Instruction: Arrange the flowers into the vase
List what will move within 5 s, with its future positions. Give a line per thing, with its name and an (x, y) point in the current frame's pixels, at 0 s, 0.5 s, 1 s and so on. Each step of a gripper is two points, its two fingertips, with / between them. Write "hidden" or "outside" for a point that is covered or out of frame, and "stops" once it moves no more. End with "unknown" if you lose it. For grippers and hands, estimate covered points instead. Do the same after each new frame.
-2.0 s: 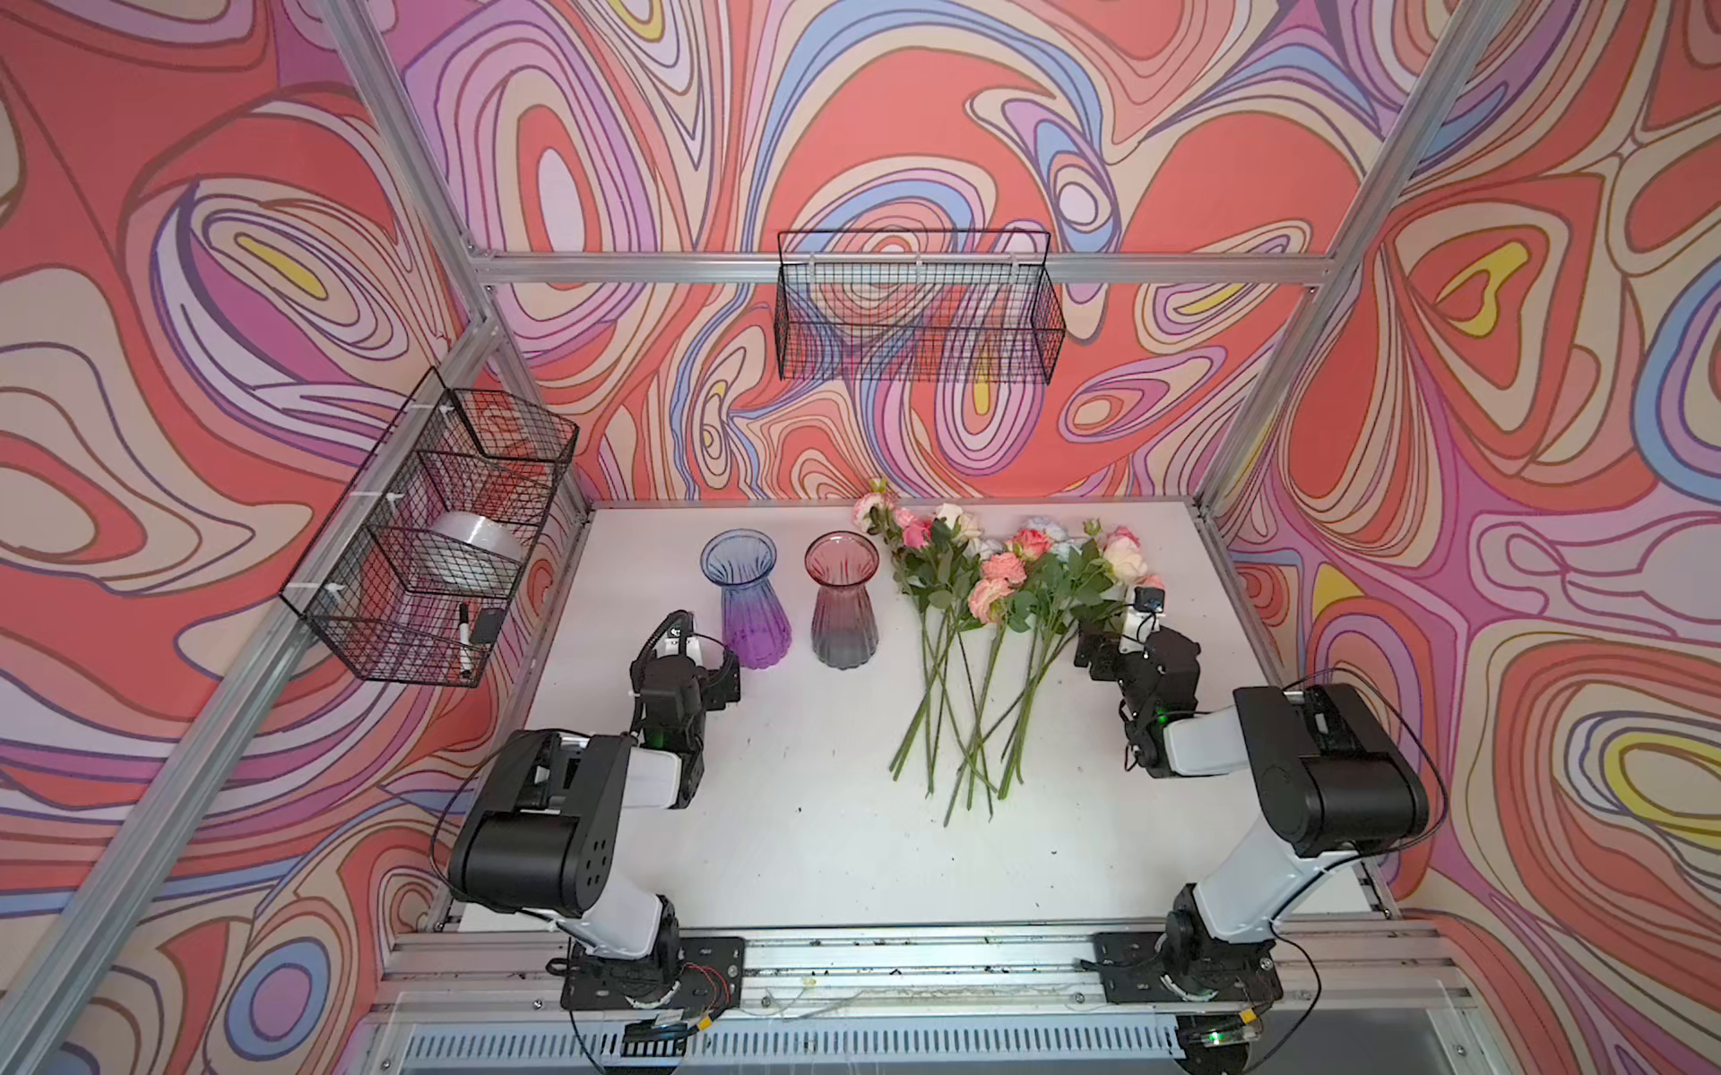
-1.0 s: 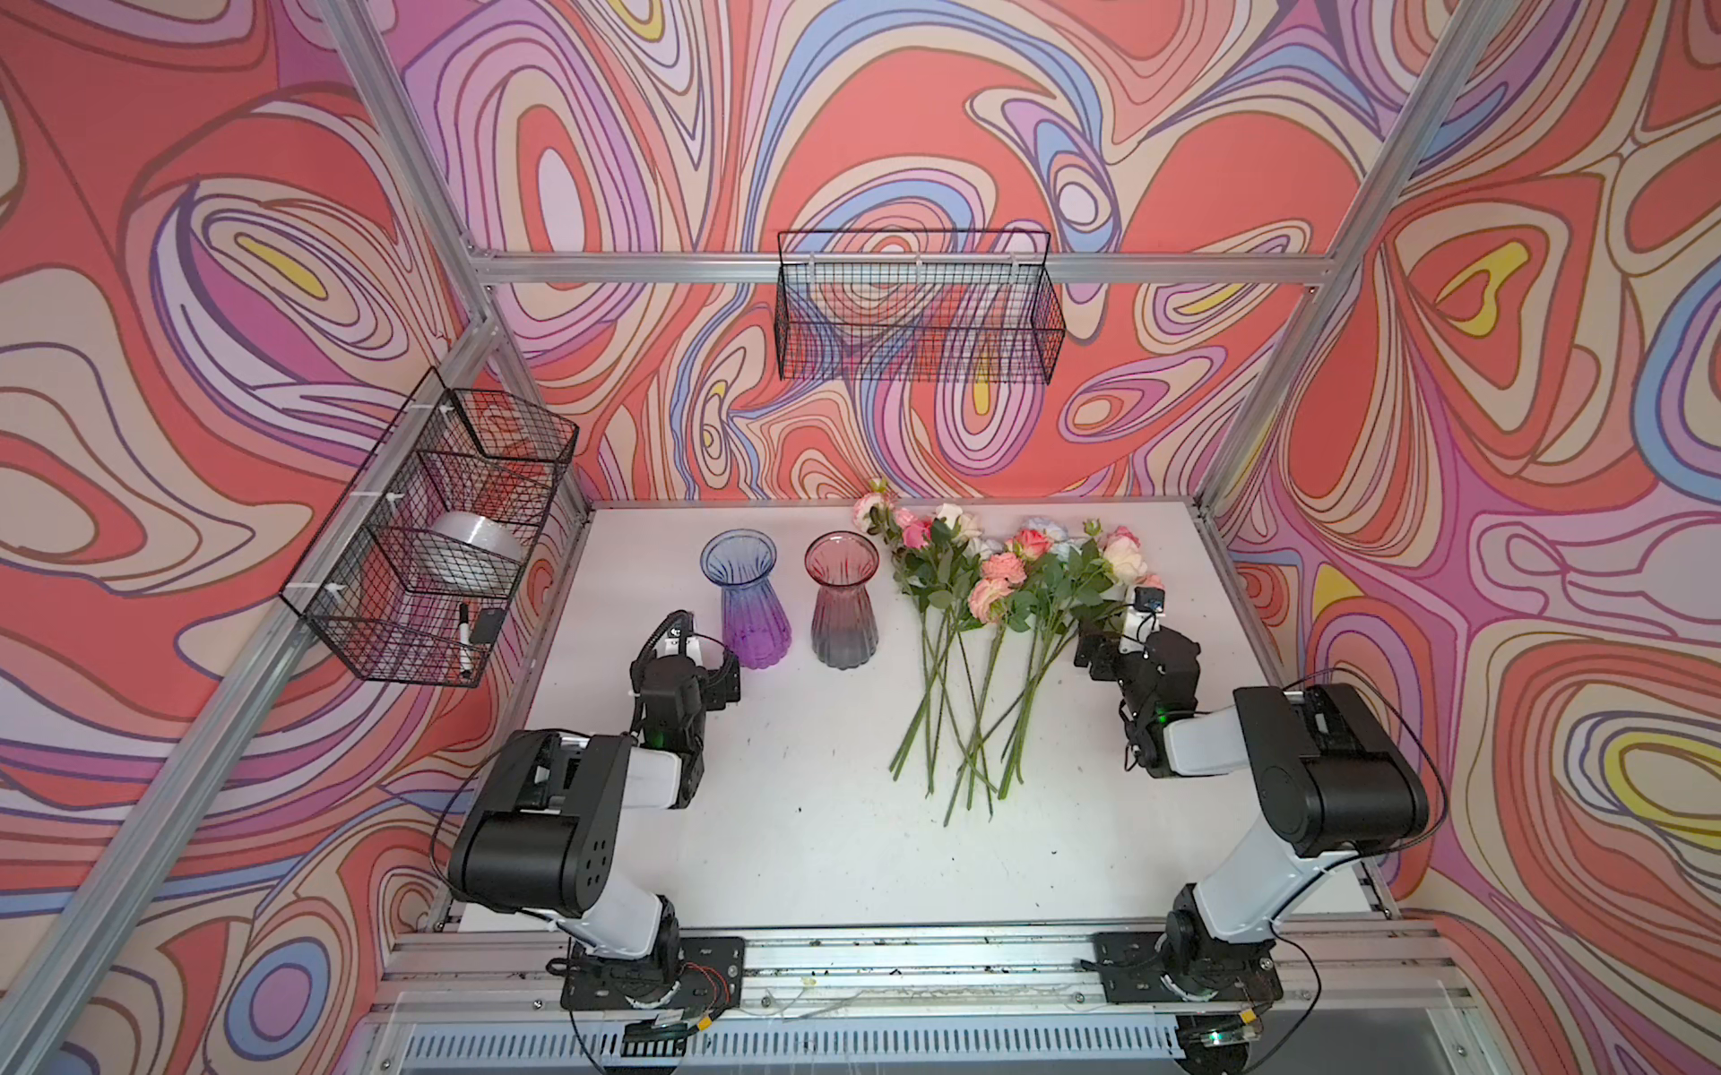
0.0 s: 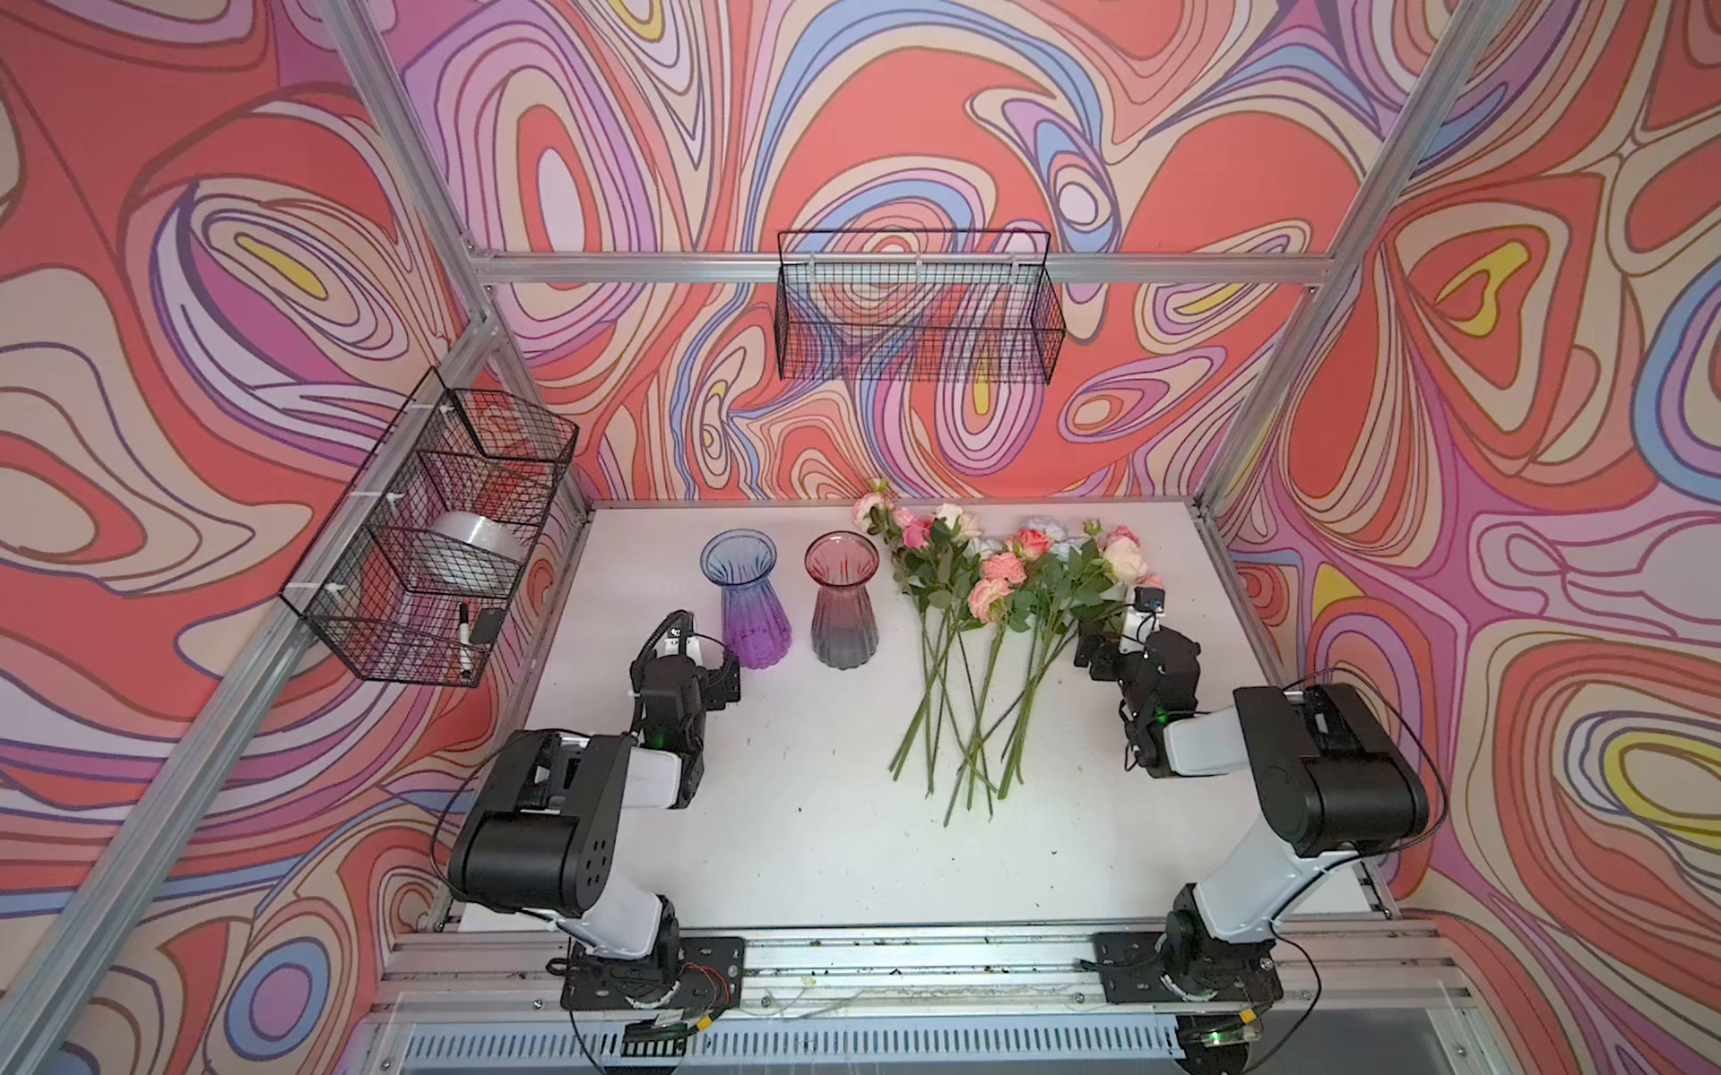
red glass vase: (842, 599) (842, 599) (842, 599) (842, 599) (842, 599) (842, 599) (842, 599) (840, 603) (849, 623) (857, 655) (850, 674)
robot's left gripper: (660, 651)/(725, 650) (660, 651)/(725, 650) (624, 635)/(697, 625) (534, 669)/(603, 617) (647, 671)/(703, 639) (704, 693)/(750, 667) (710, 701)/(756, 676) (706, 704)/(754, 680) (698, 702)/(749, 679) (712, 694)/(759, 670) (721, 684)/(766, 660)
robot's right gripper: (1081, 620)/(1139, 623) (1080, 620)/(1139, 623) (1106, 560)/(1169, 569) (1115, 541)/(1131, 553) (924, 536)/(949, 545) (865, 552)/(890, 560) (861, 563)/(879, 568) (867, 566)/(871, 566) (875, 579)/(877, 580) (874, 643)/(876, 643) (856, 641)/(875, 641)

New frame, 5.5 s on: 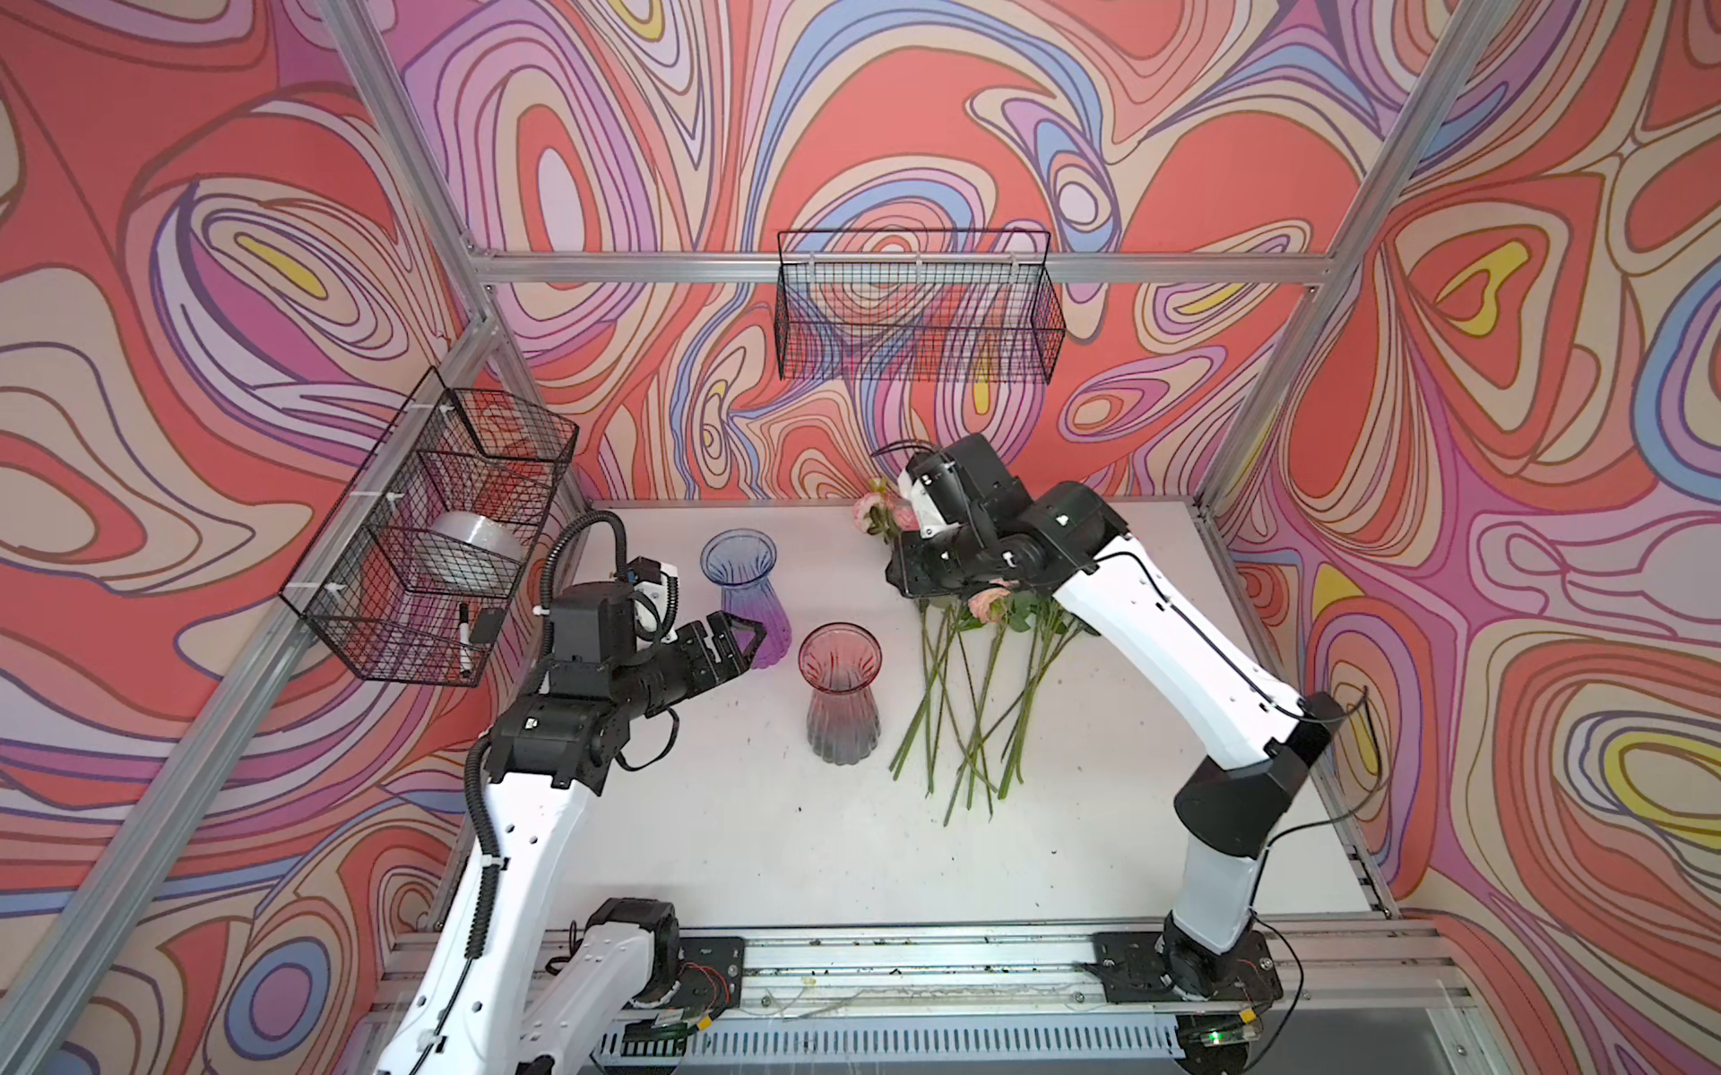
bright pink rose: (936, 634) (936, 634) (936, 634) (936, 634) (939, 625) (949, 578) (960, 559) (952, 537) (933, 554) (926, 551) (920, 548)
robot's left gripper: (716, 654)/(762, 631) (728, 640)/(763, 617) (736, 687)/(765, 665) (740, 698)/(764, 675) (760, 684)/(783, 662) (774, 624)/(797, 603) (825, 618)/(850, 604) (910, 597)/(939, 592) (934, 572)/(951, 570) (937, 573)/(947, 573) (935, 569)/(937, 569)
robot's right gripper: (891, 575)/(906, 574) (997, 588)/(1008, 589) (968, 638)/(981, 638) (962, 658)/(972, 659) (960, 661)/(960, 661) (960, 595)/(960, 595) (982, 608)/(982, 608) (964, 600)/(964, 600) (937, 620)/(937, 620) (927, 620)/(927, 620) (917, 623)/(931, 623)

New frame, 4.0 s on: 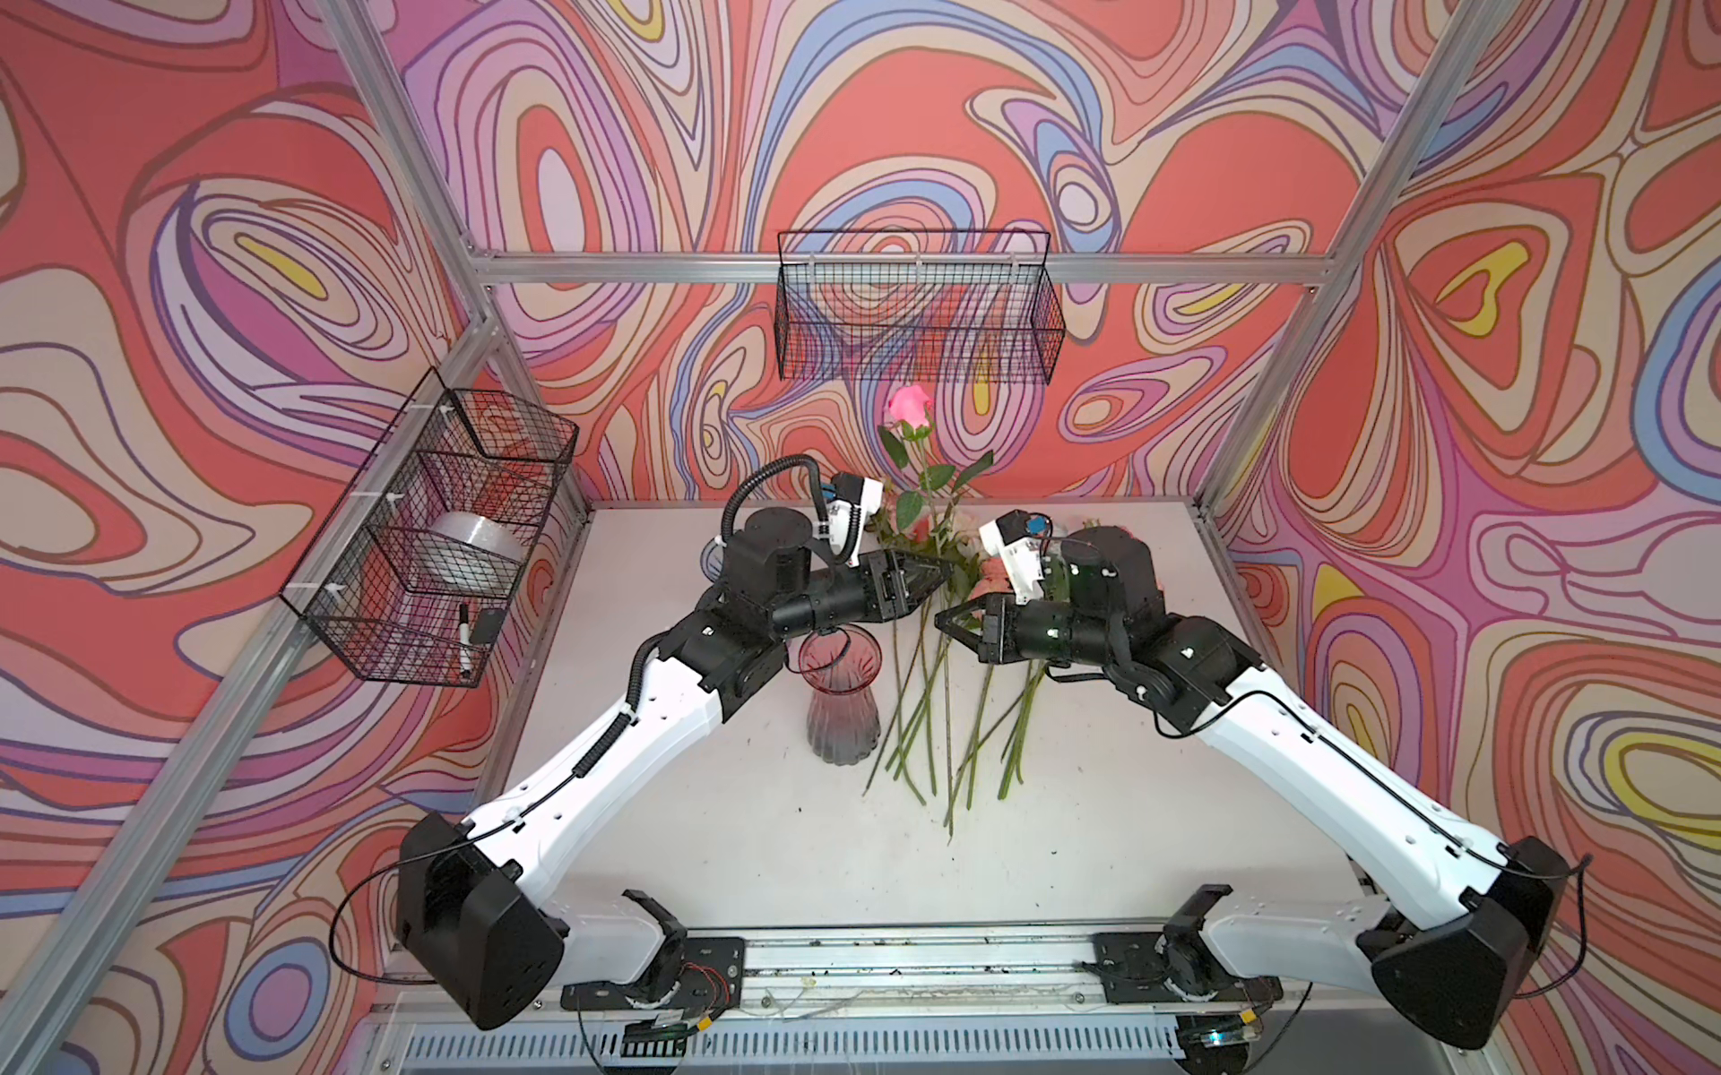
bright pink rose: (933, 554) (926, 551) (920, 548) (817, 371) (817, 411) (836, 516) (836, 559) (813, 559) stops
robot's left gripper: (934, 572)/(951, 570) (937, 573)/(947, 573) (935, 569)/(937, 569) (844, 437)/(845, 437) (824, 449)/(826, 449) (835, 541)/(838, 542) (817, 575)/(841, 580) (769, 606)/(806, 615) (733, 668)/(772, 676) (715, 723)/(751, 724) (716, 726)/(755, 727)
robot's right gripper: (937, 620)/(937, 620) (927, 620)/(927, 620) (917, 623)/(931, 623) (980, 604)/(1003, 605) (981, 614)/(1004, 616) (970, 628)/(995, 630) (959, 628)/(983, 631) (969, 623)/(990, 626) (946, 650)/(956, 652) (903, 675)/(916, 680) (913, 673)/(913, 673)

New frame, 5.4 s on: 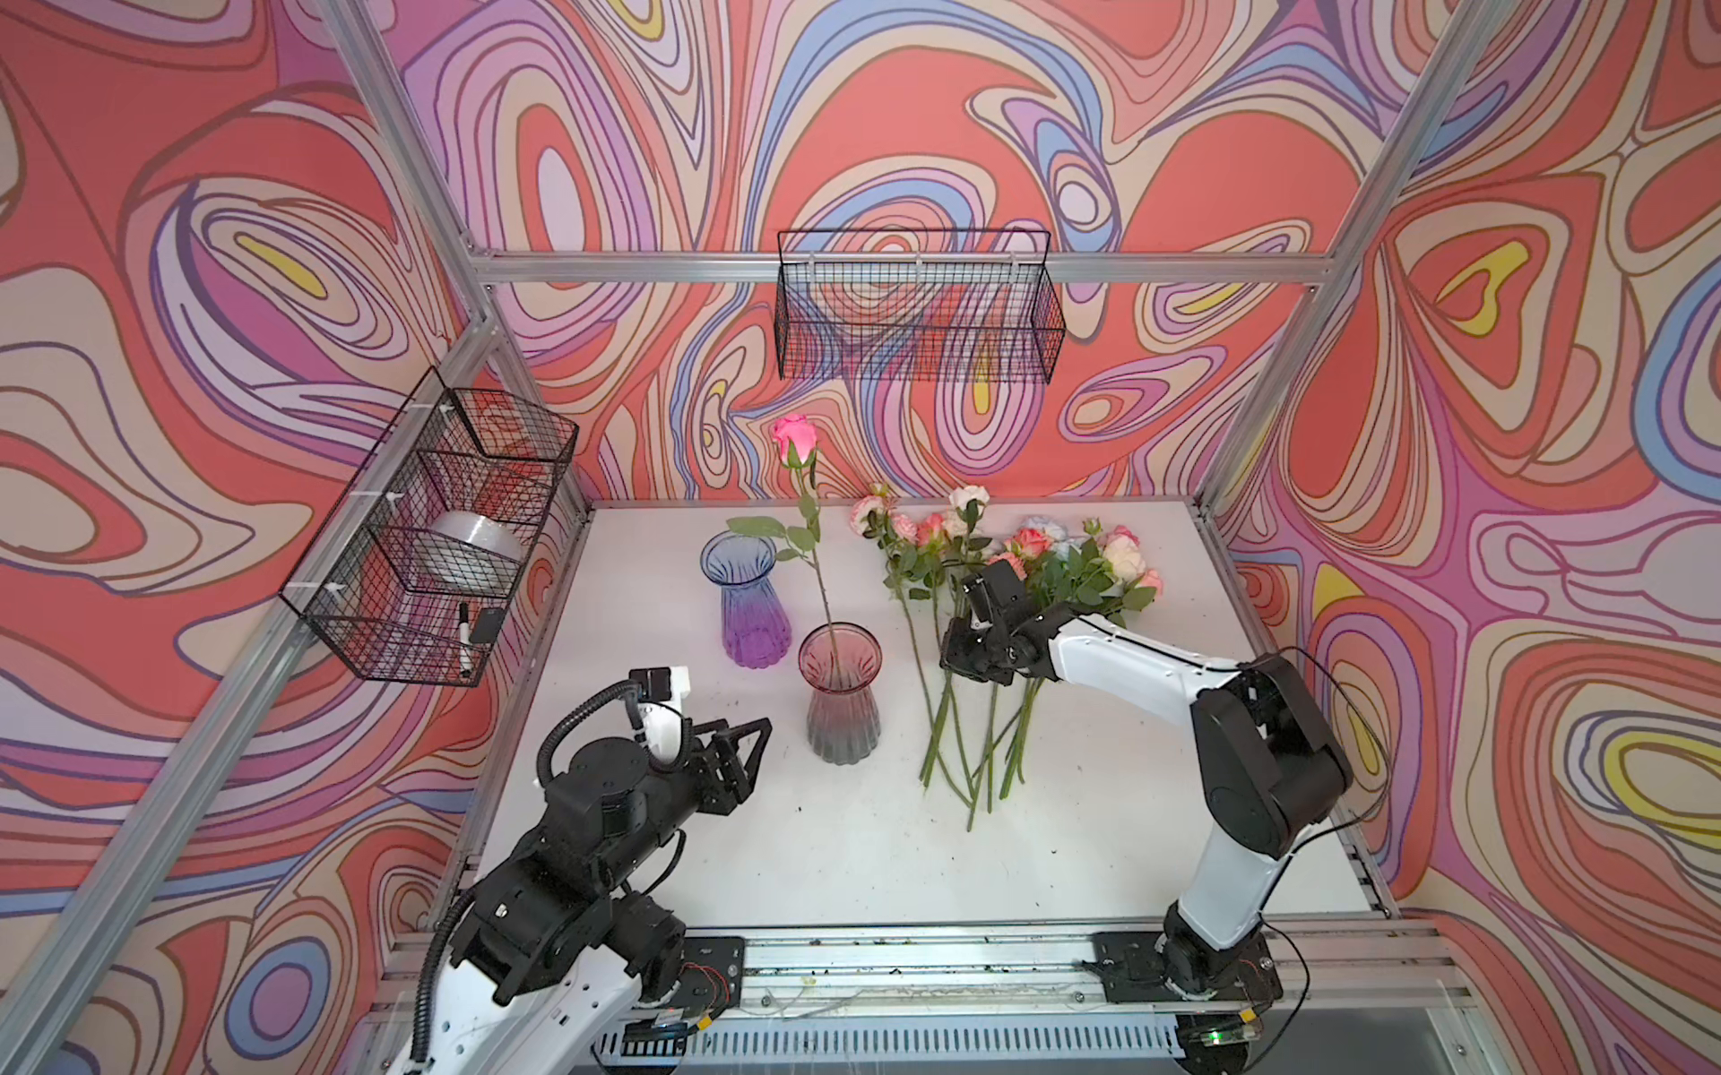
white rose: (955, 613) (960, 583) (973, 607) (971, 611) (969, 614) (954, 568) (929, 488) (887, 408) (867, 426) (863, 519) (875, 587)
robot's left gripper: (729, 724)/(768, 725) (769, 696)/(802, 699) (834, 681)/(867, 689) (940, 636)/(975, 645) (975, 623)/(1000, 629) (989, 626)/(991, 626) (964, 564)/(966, 565) (882, 471)/(884, 472) (852, 461)/(854, 461) (863, 554)/(865, 554) (843, 569)/(862, 575)
robot's right gripper: (948, 661)/(948, 661) (954, 642)/(954, 642) (973, 676)/(973, 676) (976, 688)/(976, 688) (972, 696)/(972, 696) (967, 694)/(969, 693) (988, 685)/(1002, 684) stops

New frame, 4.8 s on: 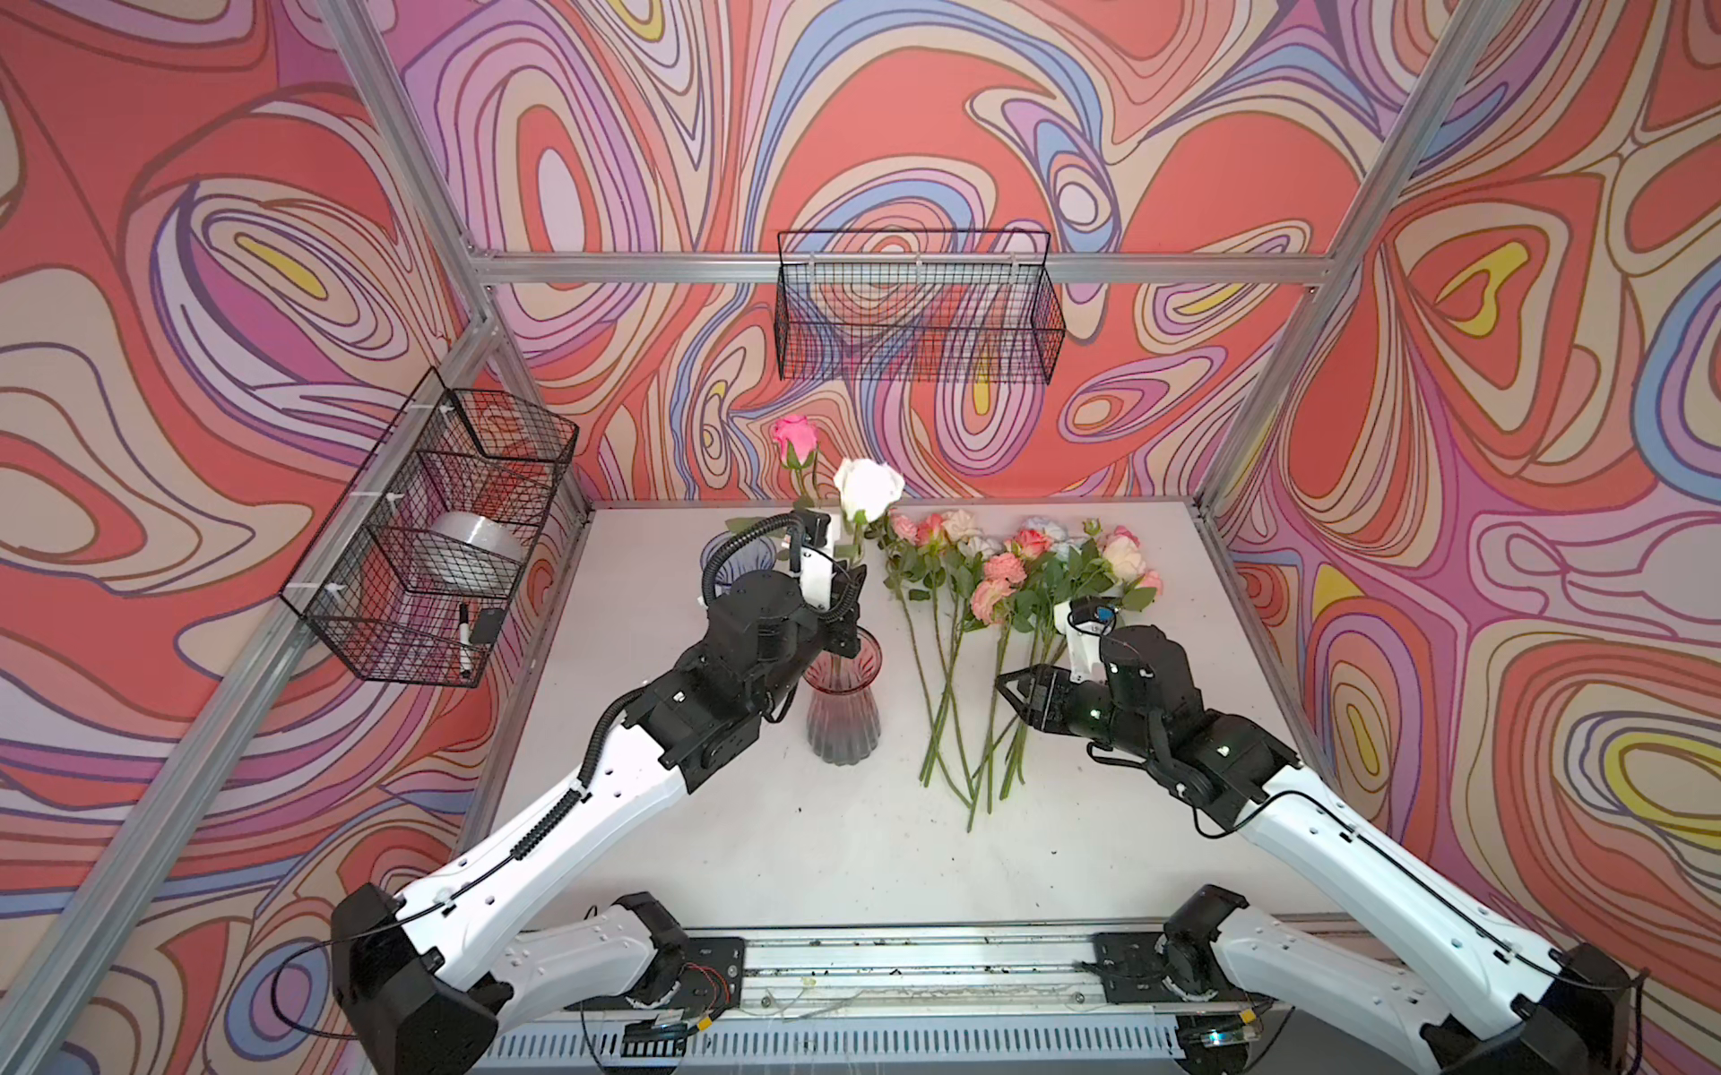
white rose: (858, 578) (901, 602) (936, 623) (938, 632) stops
peach double-bloom flower: (995, 656) (995, 656) (995, 656) (995, 656) (995, 656) (997, 654) (1023, 616) (1054, 570) (1049, 484) (1043, 382) (937, 462)
robot's left gripper: (849, 565)/(864, 569) (827, 571)/(856, 580) (806, 575)/(844, 586) (759, 588)/(799, 598) (718, 710)/(751, 710) (736, 742)/(766, 739) (747, 734)/(780, 732) (765, 716)/(797, 716) (775, 700)/(807, 701) (763, 679)/(797, 682) (752, 681)/(786, 684)
robot's right gripper: (998, 681)/(1016, 684) (999, 682)/(1017, 685) (999, 671)/(1017, 674) (1018, 646)/(1035, 650) (1017, 645)/(1029, 650) (992, 667)/(994, 668) (1006, 643)/(1006, 643) (1043, 611)/(1043, 611) (1018, 543)/(1018, 543) (991, 424)/(991, 424) (881, 483)/(881, 483)

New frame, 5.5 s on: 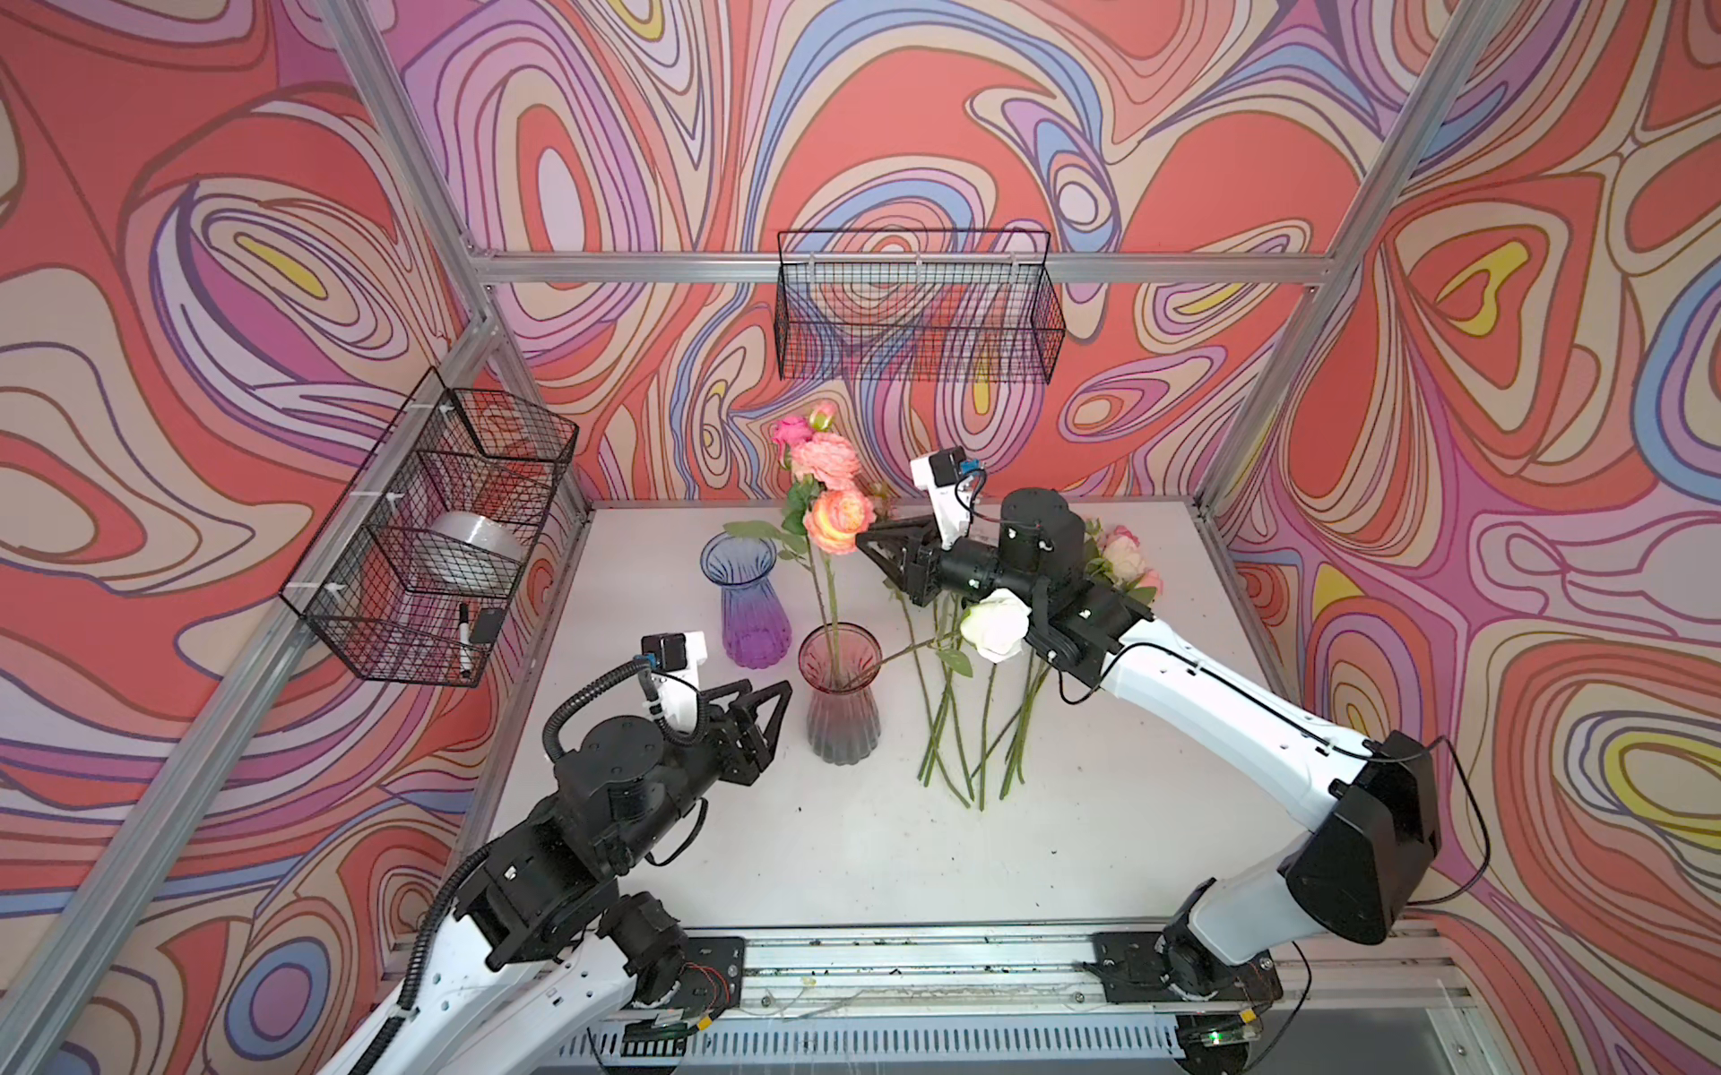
pale blue-white rose: (963, 634) (963, 634) (963, 634) (963, 634) (963, 634) (960, 637) (971, 640) (1007, 609) (1028, 561) (1047, 505) (1033, 473)
robot's left gripper: (754, 684)/(789, 687) (757, 691)/(793, 693) (757, 691)/(793, 694) (760, 708)/(795, 710) (757, 753)/(789, 745) (751, 751)/(781, 743) (747, 755)/(777, 747) (743, 752)/(774, 745) (743, 747)/(774, 739) (735, 729)/(768, 723) (720, 707)/(757, 704)
robot's right gripper: (857, 538)/(867, 532) (870, 559)/(883, 551) (932, 513)/(949, 509) (1060, 559)/(1071, 564) (987, 636)/(1000, 642) (949, 637)/(964, 642) (971, 641)/(971, 641) (1003, 597)/(1003, 597) (1025, 556)/(1025, 556) (1033, 511)/(1033, 511) (1002, 488)/(1002, 488)

